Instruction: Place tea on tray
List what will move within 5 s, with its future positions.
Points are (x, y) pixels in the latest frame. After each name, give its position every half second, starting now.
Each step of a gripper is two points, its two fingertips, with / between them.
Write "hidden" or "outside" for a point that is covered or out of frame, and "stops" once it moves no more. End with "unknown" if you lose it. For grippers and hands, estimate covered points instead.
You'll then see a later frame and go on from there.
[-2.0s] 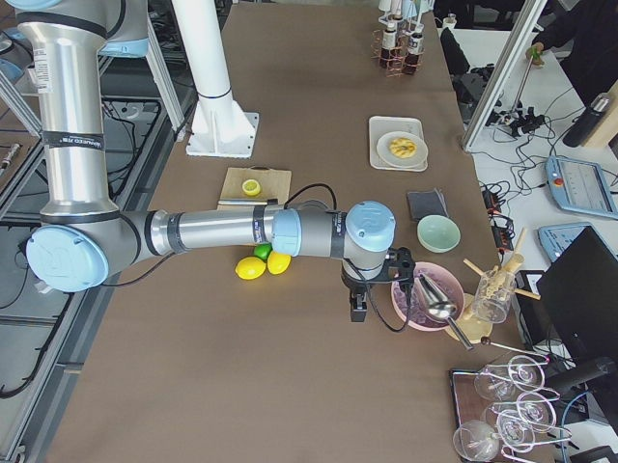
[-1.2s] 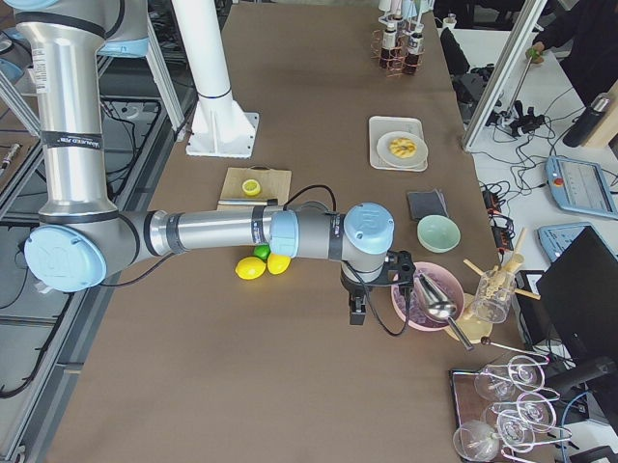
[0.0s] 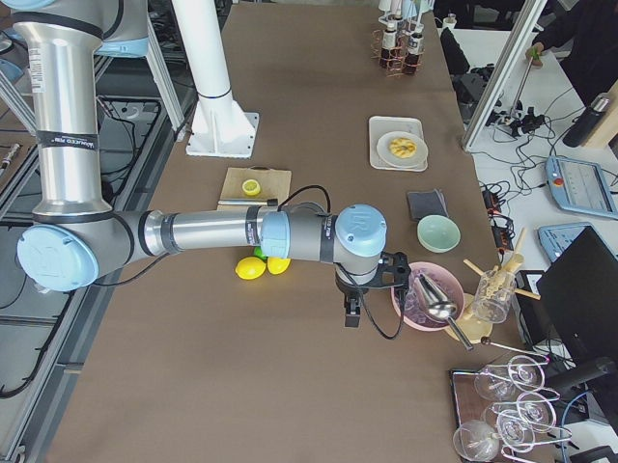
robot's left gripper: outside outside outside outside outside outside outside/(349, 2) (357, 9)/(359, 18) (366, 14)/(368, 25) (375, 16)/(377, 27) (384, 19)/(387, 29)

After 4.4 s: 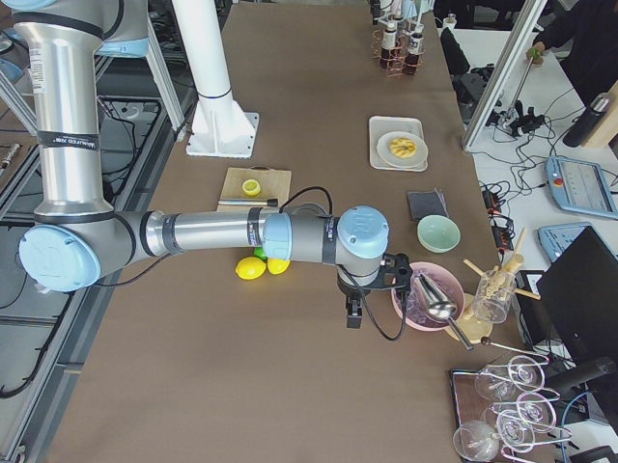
dark tea bottle with white cap: (388, 45) (388, 45) (388, 45) (388, 45) (389, 44) (391, 37) (392, 28) (391, 21) (390, 14) (381, 24) (371, 39)
robot's left gripper: (372, 16)/(374, 26) (383, 19)/(385, 29) (386, 21)/(388, 30) (388, 25)/(389, 30) (389, 25)/(390, 29) (393, 18)/(394, 21) (397, 7)/(398, 10) outside/(395, 1) outside outside (376, 13)/(376, 16)

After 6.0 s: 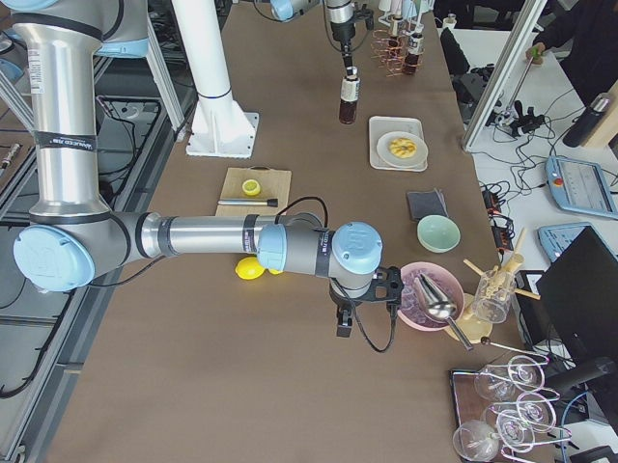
dark tea bottle with white cap: (349, 98) (333, 111) (327, 116) stops
robot's left gripper: (349, 73)/(349, 78) (331, 90)/(331, 95) (326, 93)/(326, 99) (325, 94)/(325, 99) (326, 97)/(325, 102) (325, 91)/(324, 103) (329, 75)/(327, 88) (361, 53)/(360, 64) (386, 33)/(385, 44) (385, 5)/(383, 16) outside
robot's right gripper: (345, 291)/(343, 327) (345, 290)/(342, 326) (345, 289)/(343, 325) (345, 289)/(343, 325) (345, 290)/(343, 326) (345, 290)/(343, 326) (349, 288)/(347, 324) (354, 283)/(353, 319) (368, 269)/(368, 303) (380, 224)/(384, 255) (366, 167)/(371, 193)

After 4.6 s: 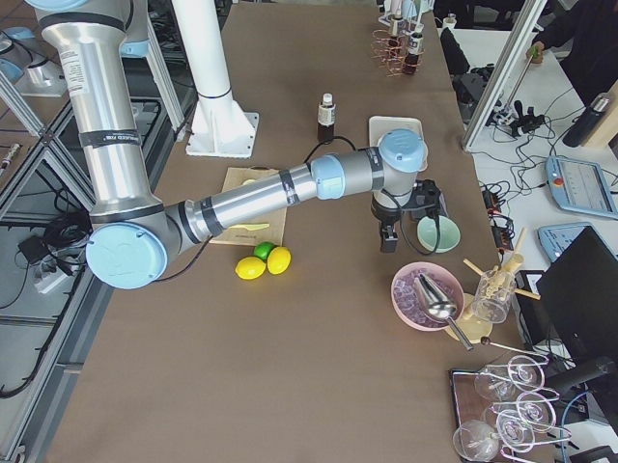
dark tea bottle with white cap: (326, 121) (326, 121) (326, 121) (326, 121) (326, 121) (326, 121) (326, 121) (329, 119) (332, 117) (353, 110) (379, 101)
robot's left gripper: outside/(379, 8) outside outside stops
robot's right gripper: (376, 209)/(381, 238) (366, 149)/(370, 174) (357, 101)/(360, 122) (341, 85)/(342, 103) (329, 84)/(329, 100) (326, 85)/(326, 100) (328, 89)/(329, 104) (329, 94)/(329, 104) (335, 95)/(335, 101) (351, 73)/(351, 79) (384, 67)/(384, 72)

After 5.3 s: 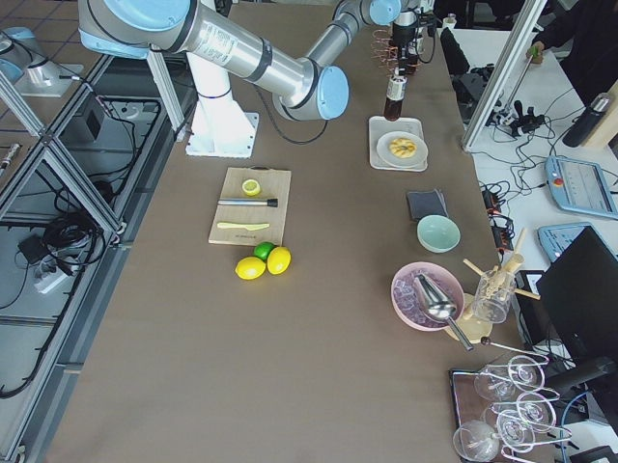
dark tea bottle with white cap: (395, 95) (396, 99) (396, 103) (397, 106) stops
robot's right gripper: (400, 70)/(400, 76) (407, 78)/(407, 83) (404, 80)/(405, 85) (402, 83)/(402, 88) (400, 84)/(400, 89) (399, 81)/(400, 90) (394, 59)/(395, 73) (378, 56)/(378, 68) (377, 119)/(385, 132) (384, 196)/(396, 216) (387, 258)/(399, 287)

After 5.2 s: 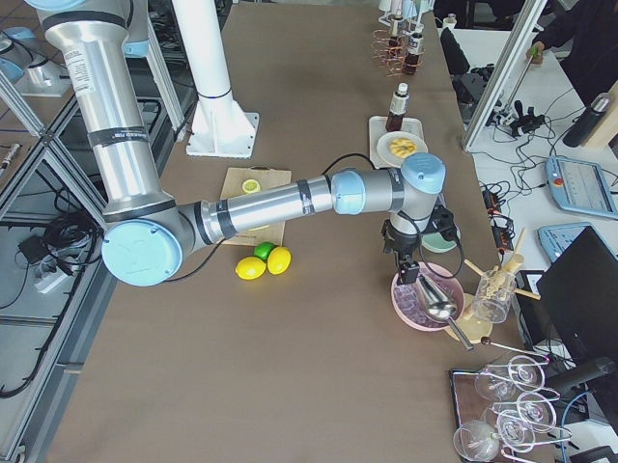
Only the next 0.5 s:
robot's right gripper: (384, 271)/(395, 303) (374, 285)/(382, 319)

